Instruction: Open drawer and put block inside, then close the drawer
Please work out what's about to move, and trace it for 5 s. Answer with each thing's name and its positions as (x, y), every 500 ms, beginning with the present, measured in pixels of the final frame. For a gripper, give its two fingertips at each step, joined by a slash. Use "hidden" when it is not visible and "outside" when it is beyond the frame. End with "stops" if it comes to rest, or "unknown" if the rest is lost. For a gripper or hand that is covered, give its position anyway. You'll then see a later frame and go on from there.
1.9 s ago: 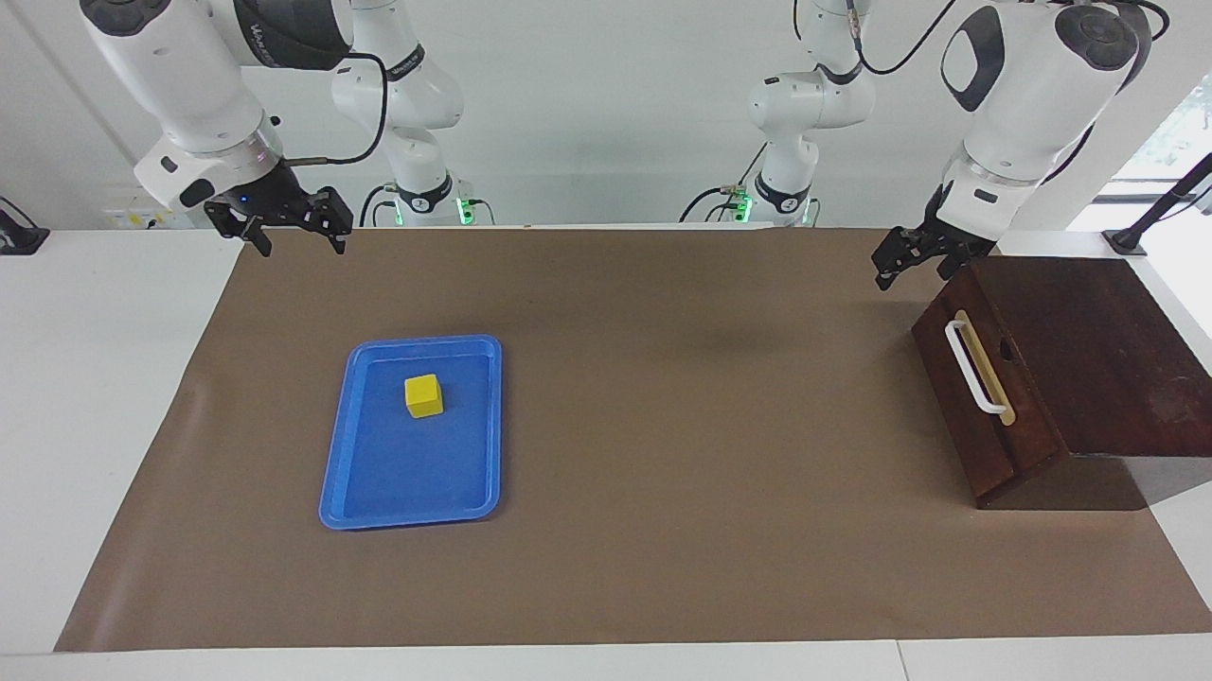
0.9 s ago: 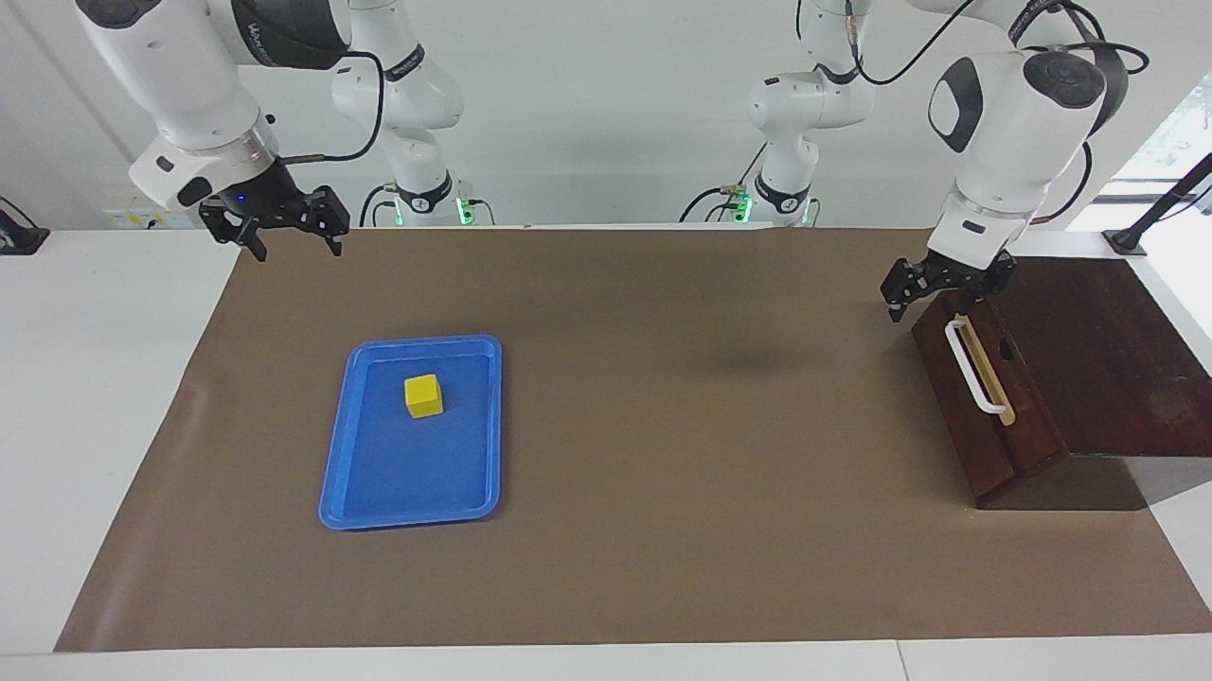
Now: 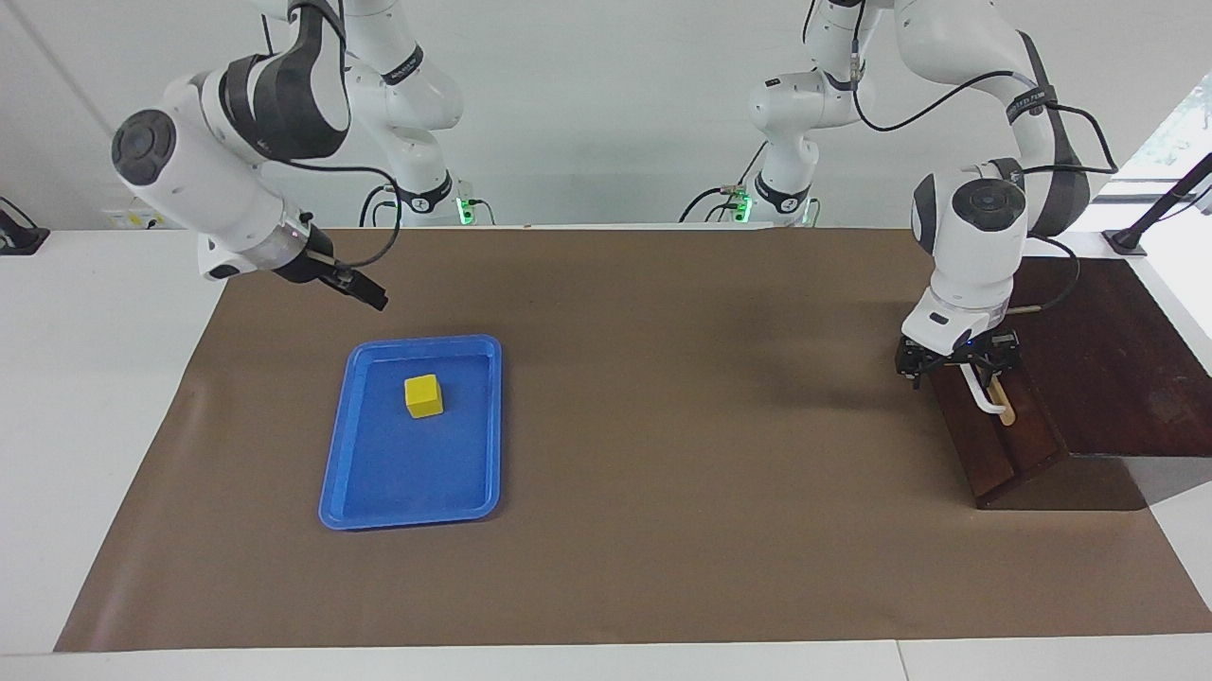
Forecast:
yellow block: (422, 395) (422, 395) (422, 395) (422, 395) (422, 395) (422, 394) (422, 392) (441, 395) (513, 382) (635, 348) (644, 346)
wooden drawer with white handle: (1074, 378) (1074, 378) (1008, 378) (943, 376) stops
robot's left gripper: (920, 386)/(984, 383) (923, 390)/(987, 388) (837, 403)/(894, 393) (783, 395)/(838, 382) (786, 353)/(835, 327) (759, 357)/(779, 315) (743, 358)/(755, 313) (746, 361)/(753, 316) (764, 366)/(760, 319) (706, 380)/(696, 331) (668, 377)/(659, 329)
robot's right gripper: (345, 291)/(386, 315) (390, 337)/(408, 375) (401, 357)/(414, 399) (408, 365)/(418, 408) (412, 368)/(422, 411) (414, 371)/(423, 411) (417, 381)/(423, 406) (422, 387)/(427, 414) (531, 353)/(538, 383) (630, 334)/(638, 363) (637, 332)/(644, 361)

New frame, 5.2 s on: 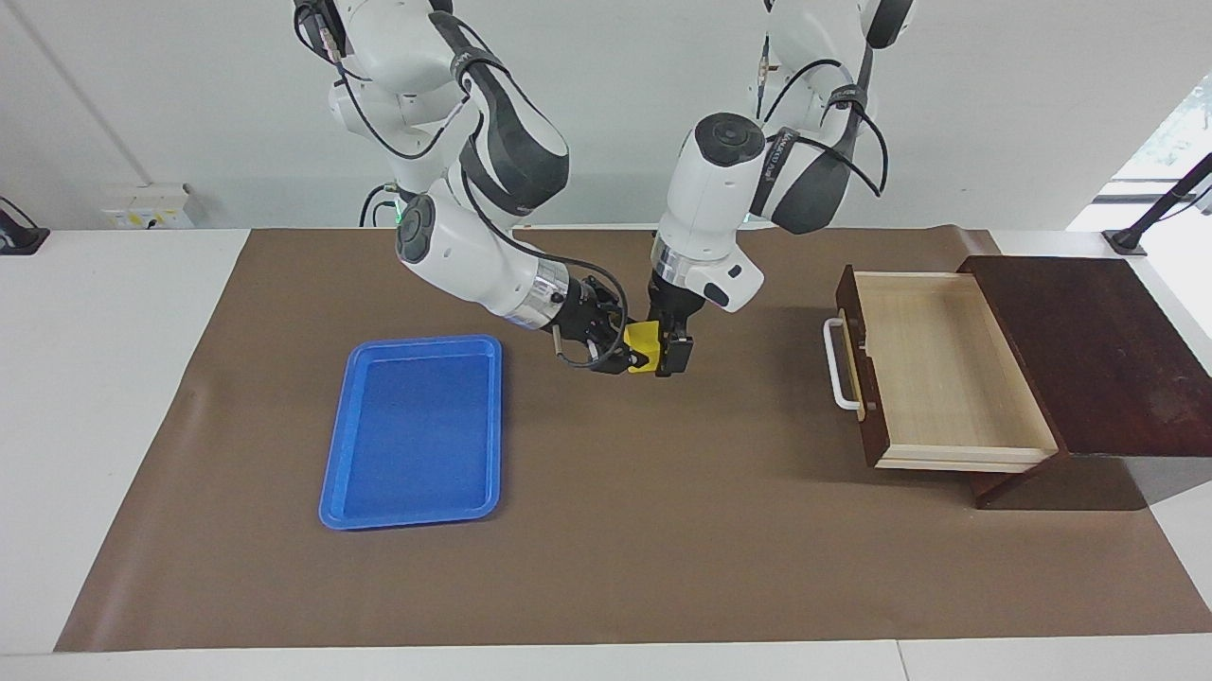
yellow block: (644, 346) (646, 347) (665, 348) (812, 347) (935, 341) (906, 339) (898, 346) (902, 346) (937, 347) (989, 348) hidden
wooden drawer with white handle: (943, 376) (943, 376) (943, 376) (943, 376) (943, 376) (943, 376) (943, 376) (948, 377) (985, 378) (1050, 378) (1070, 378)
robot's left gripper: (663, 375)/(653, 327) (657, 370)/(650, 343) (685, 372)/(676, 344) (881, 367)/(869, 337) (958, 368)/(945, 339) (928, 354)/(918, 324) (859, 358)/(849, 311) (849, 372)/(841, 325) (901, 374)/(892, 327) (978, 367)/(971, 320) (990, 365)/(985, 319)
robot's right gripper: (637, 332)/(643, 361) (636, 331)/(643, 361) (635, 328)/(643, 366) (605, 330)/(612, 382) (475, 328)/(506, 362) (342, 338)/(404, 337) (286, 290)/(354, 280) (278, 261)/(347, 255) (272, 256)/(339, 251) stops

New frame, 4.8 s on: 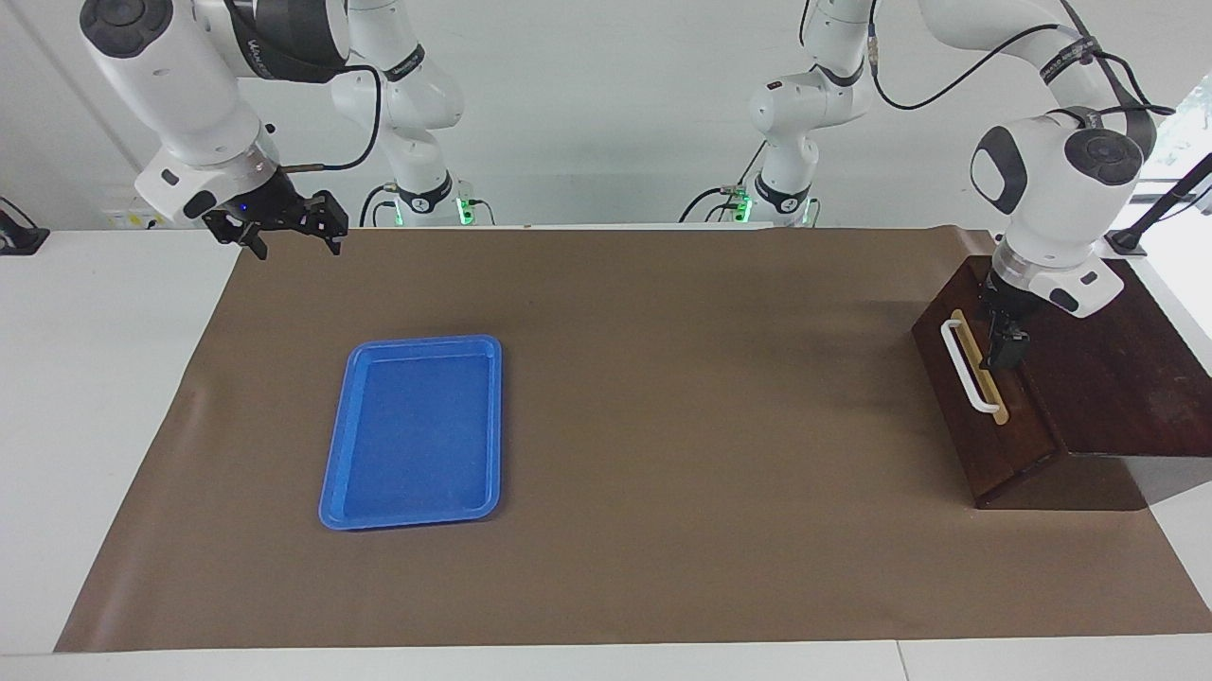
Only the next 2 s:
robot's left gripper: (994, 365)/(987, 319) (966, 343)/(974, 298) (908, 270)/(953, 244) (874, 272)/(927, 255) (882, 262)/(938, 248)

